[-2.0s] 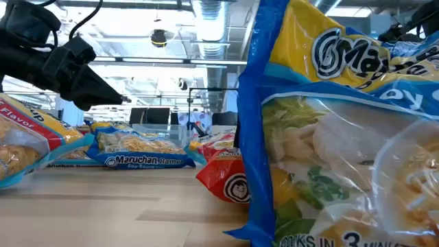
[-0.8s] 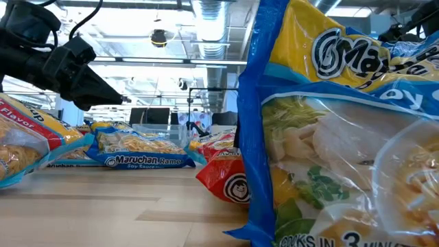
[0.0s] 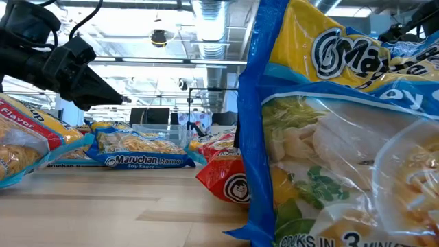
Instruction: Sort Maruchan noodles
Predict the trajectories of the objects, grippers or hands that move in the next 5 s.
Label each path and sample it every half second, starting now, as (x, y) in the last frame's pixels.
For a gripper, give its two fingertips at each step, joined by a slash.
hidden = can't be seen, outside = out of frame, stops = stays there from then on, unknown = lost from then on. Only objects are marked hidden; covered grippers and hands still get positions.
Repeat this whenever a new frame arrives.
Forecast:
robot's left gripper: (122, 101)/(120, 98) (122, 101)/(120, 98) (122, 101)/(120, 97) (121, 103)/(121, 95) (121, 103)/(122, 95) (121, 104)/(123, 95) (126, 88)/(129, 74) (132, 43)/(135, 29) (127, 18)/outside (150, 45)/(152, 32) (130, 76)/(132, 64)

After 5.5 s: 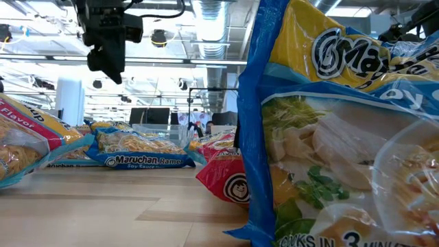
yellow and teal ramen packet: (88, 145) (88, 145) (88, 145) (88, 146) (87, 146) (88, 145) (92, 144) (104, 133) (119, 120) (134, 108) (158, 93)
blue soy sauce ramen packet: (138, 149) (138, 149) (138, 149) (138, 149) (140, 150) (141, 150) (143, 151) (144, 153) (144, 154) stops
robot's left gripper: (120, 82)/(122, 71) (111, 103)/(113, 95) (104, 123)/(104, 117) (108, 130)/(107, 124) (104, 135)/(103, 130) (106, 133)/(105, 133) (107, 130)/(107, 130) (119, 124)/(119, 124) (122, 113)/(122, 113) (142, 88)/(142, 88) (160, 76)/(160, 76)

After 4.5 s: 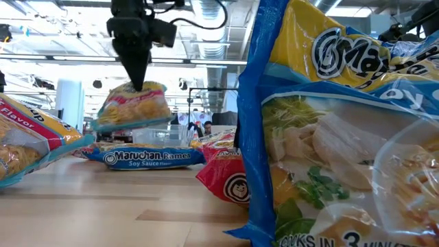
yellow and teal ramen packet: (134, 108) (158, 93) (165, 91) (166, 94) (172, 113) (169, 126) (172, 127) (173, 127) (174, 127) (176, 128) (176, 132)
robot's left gripper: (142, 88)/(142, 88) (160, 76)/(160, 76) (166, 77)/(166, 77) (167, 78)/(167, 78) (172, 101)/(172, 101) (172, 115)/(172, 115) (174, 116)/(174, 116) (176, 117)/(176, 117) stops

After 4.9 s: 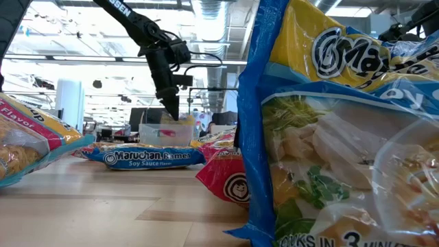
robot's left gripper: (177, 118)/(177, 118) (179, 113)/(180, 115) (184, 97)/(185, 98) (202, 77)/(203, 75) (212, 47)/(215, 44) (214, 14)/(216, 9) outside outside outside (182, 7)/(185, 2) (160, 27)/(163, 22)
robot's right gripper: (342, 83)/(339, 90) (342, 83)/(339, 90) (342, 83)/(339, 90) (342, 83)/(339, 90) (340, 79)/(338, 88) (338, 68)/(337, 83) (341, 28)/(337, 47) (345, 13)/(343, 33) (358, 56)/(364, 69) (371, 84)/(379, 93) (379, 112)/(387, 117)

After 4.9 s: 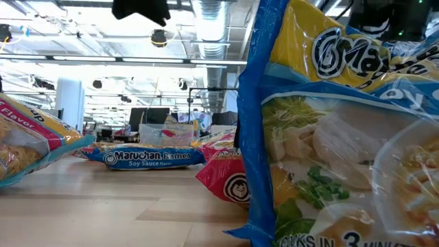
robot's left gripper: (166, 25)/(168, 20) (153, 27)/(156, 23) (151, 30)/(154, 27) (152, 29)/(154, 26) (152, 29)/(154, 26) (153, 28)/(155, 25) (157, 30)/(160, 27) (162, 30)/(165, 27) (161, 32)/(164, 30) stops
robot's right gripper: (378, 107)/(385, 112) (369, 126)/(381, 130) (371, 145)/(384, 145) (389, 158)/(395, 158) (383, 145)/(384, 145) (352, 109)/(352, 109) (324, 81)/(324, 81) (315, 80)/(315, 80) (308, 96)/(308, 96) (305, 117)/(305, 117) (306, 123)/(306, 123)

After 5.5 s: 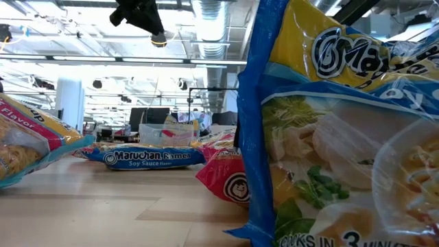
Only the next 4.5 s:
robot's left gripper: (159, 33)/(163, 31) (159, 33)/(163, 32) (159, 33)/(162, 32) (154, 38)/(160, 36) (167, 19)/(171, 11) (170, 25)/(172, 14) (136, 49)/(136, 41) (121, 75)/(121, 69) (113, 111)/(116, 107) (117, 130)/(120, 128)
robot's right gripper: (303, 126)/(304, 124) (303, 128)/(306, 124) (300, 117)/(305, 110) (292, 102)/(297, 96) (291, 76)/(298, 72) (286, 39)/(294, 37) outside/(287, 3) outside stops

